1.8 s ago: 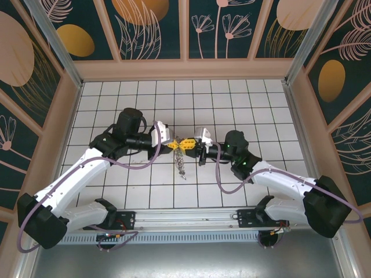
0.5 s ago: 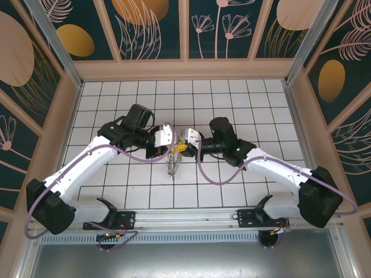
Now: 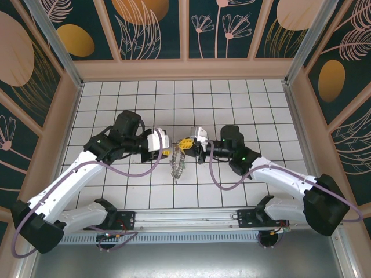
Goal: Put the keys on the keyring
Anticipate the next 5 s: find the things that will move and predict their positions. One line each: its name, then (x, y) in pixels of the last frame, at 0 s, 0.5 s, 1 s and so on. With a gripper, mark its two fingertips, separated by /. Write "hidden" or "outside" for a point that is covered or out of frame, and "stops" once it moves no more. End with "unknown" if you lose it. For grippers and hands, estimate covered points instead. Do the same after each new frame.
robot's left gripper: (169, 145)/(170, 152) (173, 142)/(173, 143) (176, 143)/(176, 145) (174, 138)/(176, 146) (175, 135)/(177, 144) (178, 142)/(178, 143) (175, 143)/(175, 143) (174, 145)/(174, 145) (174, 146)/(174, 146) (170, 141)/(171, 146) (173, 139)/(174, 144)
robot's right gripper: (179, 145)/(179, 145) (179, 142)/(179, 142) (182, 139)/(182, 139) (182, 137)/(182, 137) (181, 139)/(182, 139) (181, 141)/(181, 141) (179, 146)/(179, 141) (178, 149)/(178, 145) (176, 147)/(176, 145) (177, 145)/(177, 145) (179, 142)/(179, 141)

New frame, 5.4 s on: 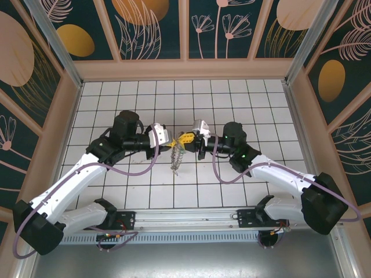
robot's left gripper: (174, 142)/(174, 143) (176, 144)/(176, 144) (170, 138)/(172, 145) (173, 135)/(175, 139) (175, 137)/(175, 138) (176, 137)/(176, 137) (175, 135)/(176, 138) (167, 137)/(170, 144) (169, 134)/(172, 141) (173, 140)/(175, 150) (175, 142)/(177, 151)
robot's right gripper: (179, 140)/(179, 140) (180, 136)/(180, 136) (180, 135)/(180, 134) (179, 135)/(179, 135) (178, 136)/(179, 136) (178, 133)/(178, 133) (176, 131)/(176, 131) (176, 133)/(176, 133) (177, 134)/(177, 134) (179, 137)/(179, 137) (179, 137)/(179, 137)

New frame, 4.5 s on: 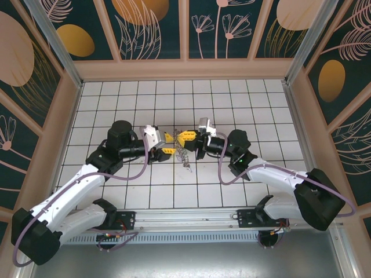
large metal keyring with tagged keys: (180, 148) (179, 151) (177, 153) (178, 151) (177, 151) (173, 153) (171, 151) (170, 151) (164, 143) (162, 127) (161, 128)
robot's left gripper: (173, 140)/(176, 150) (175, 142)/(176, 151) (173, 142)/(176, 151) (173, 139)/(176, 148) (174, 140)/(176, 144) (170, 142)/(171, 143) (168, 137)/(168, 138) (167, 137)/(167, 138) (159, 125)/(159, 125) (153, 105)/(153, 105) (154, 109)/(154, 110)
robot's right gripper: (179, 137)/(179, 137) (179, 137)/(179, 137) (178, 138)/(178, 138) (177, 137)/(177, 137) (176, 137)/(176, 137) (175, 136)/(175, 136) (173, 140)/(173, 140) (174, 138)/(174, 138) (178, 146)/(179, 141) (198, 147)/(203, 136) (211, 141)/(228, 124)

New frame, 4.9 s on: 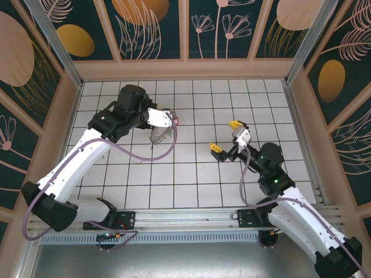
large metal keyring with tagged keys: (162, 126) (156, 135) (149, 144) (146, 152) (166, 153) (173, 153) stops
robot's left gripper: (155, 108)/(155, 109) (129, 106)/(130, 106) (127, 125)/(127, 125) (159, 142)/(158, 142) (188, 137)/(186, 155) (199, 118)/(203, 139) (127, 107)/(148, 119) (111, 136)/(132, 137) (111, 123)/(132, 125) (105, 122)/(126, 122) (102, 127)/(123, 126)
robot's right gripper: (211, 142)/(227, 124) (209, 141)/(225, 125) (213, 142)/(229, 128) (216, 144)/(233, 131) (216, 145)/(233, 132) (220, 139)/(239, 128) (243, 120)/(269, 116) (251, 131)/(273, 133) (248, 132)/(268, 133) (249, 126)/(268, 127) (249, 124)/(268, 125)

